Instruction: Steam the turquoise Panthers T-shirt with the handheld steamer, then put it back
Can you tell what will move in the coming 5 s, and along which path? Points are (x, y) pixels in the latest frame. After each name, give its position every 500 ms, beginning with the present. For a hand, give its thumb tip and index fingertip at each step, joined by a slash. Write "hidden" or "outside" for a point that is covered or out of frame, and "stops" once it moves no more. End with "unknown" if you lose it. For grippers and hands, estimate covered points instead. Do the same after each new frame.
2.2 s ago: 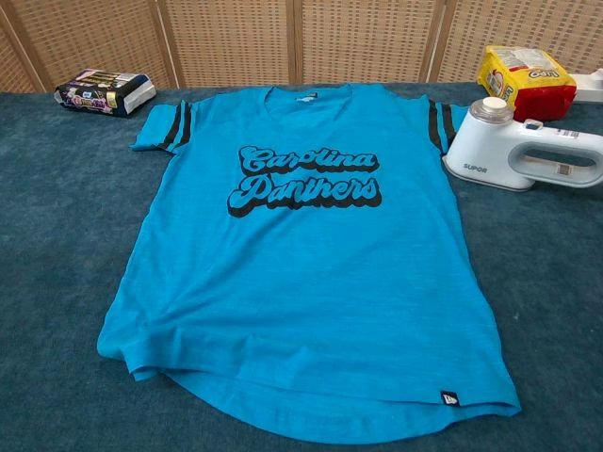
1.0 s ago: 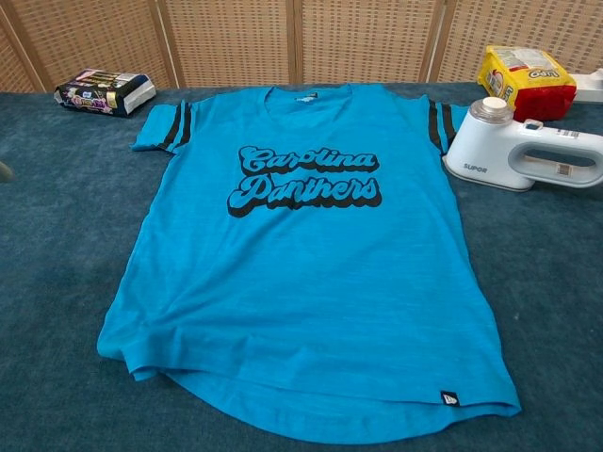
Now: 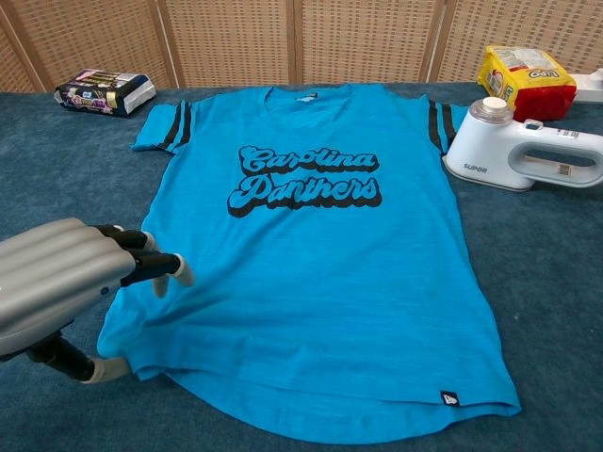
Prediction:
white handheld steamer: (516, 151) (516, 151) (516, 151) (516, 151) (516, 151) (516, 151) (516, 151) (516, 151) (516, 151) (522, 149) (531, 147)
left robot hand: (129, 365)/(190, 282) (145, 347)/(172, 311) (135, 320)/(157, 305) (128, 307)/(151, 302) (129, 308)/(153, 304) (136, 308)/(160, 303) (139, 307)/(163, 302) stops
right robot hand: outside outside outside outside outside (551, 138)/(532, 50) (538, 144)/(524, 54) (529, 151)/(515, 66) (527, 155)/(509, 75) (543, 151)/(525, 74) (561, 149)/(545, 81)

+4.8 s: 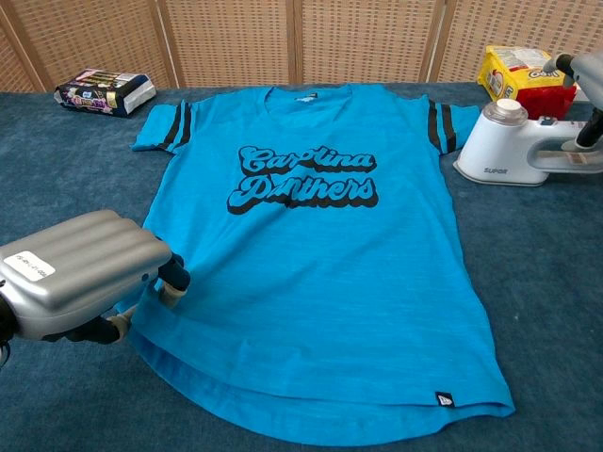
white handheld steamer: (529, 147) (532, 147) (532, 148) (529, 147) (518, 142) (489, 146) (455, 172) (427, 198) (400, 211) (387, 211) (415, 204)
left robot hand: (139, 306)/(162, 301) (141, 309)/(164, 304) (137, 311)/(161, 305) (137, 312)/(160, 305) (138, 312)/(162, 306) (136, 310)/(160, 304) (134, 310)/(157, 304) (134, 310)/(157, 305) (129, 314)/(154, 308) (128, 314)/(152, 309) (135, 318)/(158, 313)
right robot hand: (562, 147)/(545, 72) (557, 151)/(546, 93) (550, 153)/(546, 113) (542, 153)/(539, 118) (531, 151)/(527, 112) (499, 157)/(492, 114) (470, 177)/(452, 135) (443, 202)/(428, 158) (415, 217)/(403, 174) (403, 218)/(392, 176) (431, 212)/(419, 169)

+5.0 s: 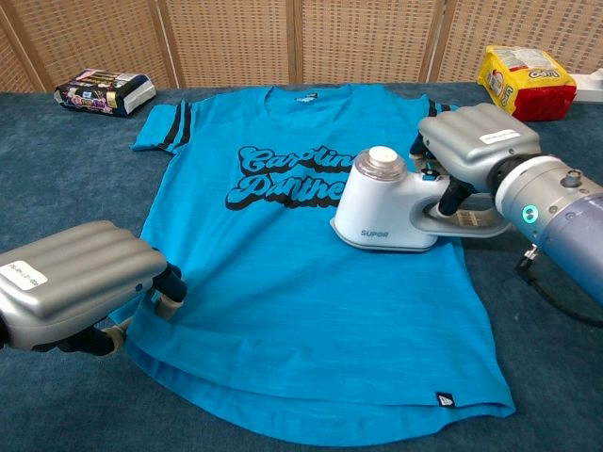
white handheld steamer: (415, 204) (409, 209) (381, 220) (404, 213) (408, 214) (385, 221) (391, 202) (404, 196) (404, 218) (408, 227) (412, 201)
right robot hand: (431, 212)/(419, 169) (426, 215)/(413, 172) (397, 222)/(381, 182) (421, 216)/(406, 175) (425, 217)/(410, 175) (402, 222)/(387, 182) (406, 203)/(392, 164) (420, 198)/(405, 160) (421, 218)/(404, 179) (426, 228)/(407, 188) (428, 202)/(412, 165)

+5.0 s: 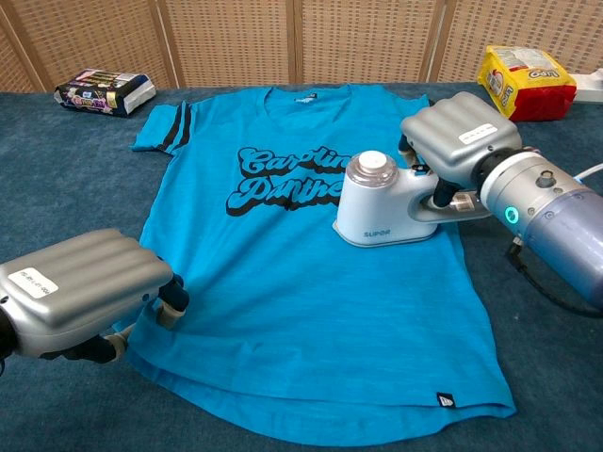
white handheld steamer: (412, 201) (420, 183) (414, 191) (401, 210) (399, 223) (408, 201) (413, 185) (415, 194) (424, 220) (433, 240) (425, 238)
left robot hand: (138, 324)/(160, 322) (137, 324)/(159, 322) (139, 326)/(162, 324) (142, 328)/(165, 326) (144, 329)/(167, 328) (144, 328)/(167, 327) (144, 328)/(167, 326) (145, 329)/(167, 327) stops
right robot hand: (428, 202)/(412, 165) (434, 186)/(422, 148) (430, 199)/(418, 160) (422, 221)/(407, 179) (421, 230)/(402, 188) (427, 206)/(410, 167) (431, 190)/(415, 153) (433, 200)/(416, 161) (447, 226)/(424, 185) (458, 247)/(430, 204) (450, 241)/(422, 201)

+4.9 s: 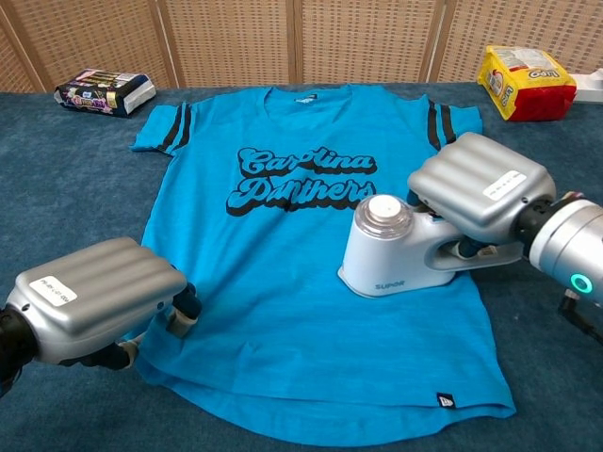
white handheld steamer: (426, 247) (423, 214) (483, 158) (517, 142) (516, 155) (514, 162) stops
left robot hand: (148, 332)/(171, 331) (144, 329)/(167, 327) (145, 329)/(167, 327) (144, 329)/(166, 327) (141, 330)/(165, 327) (134, 343)/(170, 325) (128, 352)/(180, 313) (117, 350)/(184, 288) (58, 319)/(126, 246) outside outside
right robot hand: (452, 250)/(421, 209) (445, 216)/(423, 177) (503, 165)/(491, 125) (534, 149)/(527, 109) (532, 161)/(524, 121) (525, 172)/(508, 114) (518, 179)/(494, 108) (514, 182)/(488, 103) (506, 168)/(491, 95) (589, 134)/(596, 63) outside

